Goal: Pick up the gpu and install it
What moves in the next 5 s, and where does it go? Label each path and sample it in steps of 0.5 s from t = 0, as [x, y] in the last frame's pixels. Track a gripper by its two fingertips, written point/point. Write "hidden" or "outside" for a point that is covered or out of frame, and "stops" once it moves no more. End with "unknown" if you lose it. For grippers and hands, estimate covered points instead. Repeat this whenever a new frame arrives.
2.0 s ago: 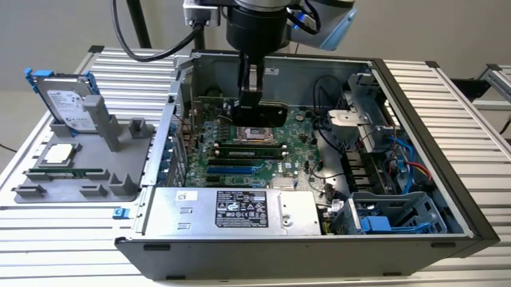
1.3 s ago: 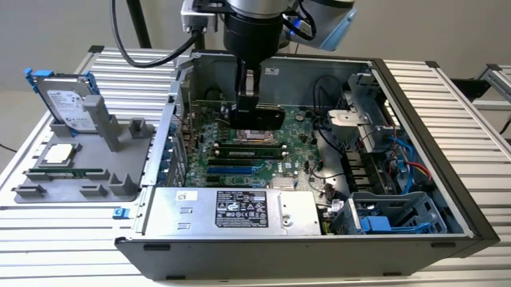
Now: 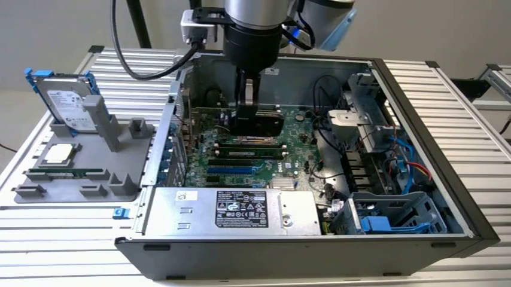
black graphics card: [238, 123] [238, 126] [238, 129] [238, 131] [237, 134] [237, 136] [237, 138] stops
gripper: [241, 122]/[241, 122] [241, 125]/[241, 125] [241, 128]/[241, 128] [241, 130]/[241, 130] [240, 133]/[240, 133] [240, 135]/[240, 135] stops

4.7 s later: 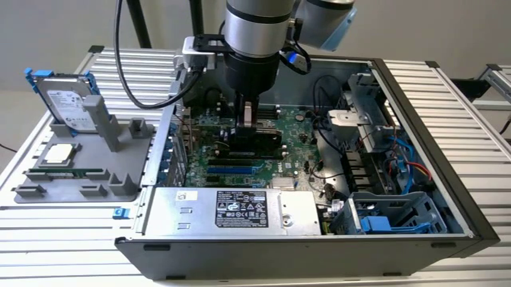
black graphics card: [237, 140] [236, 141] [235, 143] [235, 145] [235, 146] [235, 146] [234, 147] [233, 147] [232, 148] stops
gripper: [240, 138]/[240, 138] [240, 139]/[240, 139] [239, 142]/[239, 142] [239, 144]/[239, 144] [239, 145]/[239, 145] [239, 145]/[239, 145] [239, 145]/[239, 145] [238, 146]/[238, 146] [237, 147]/[237, 147] stops

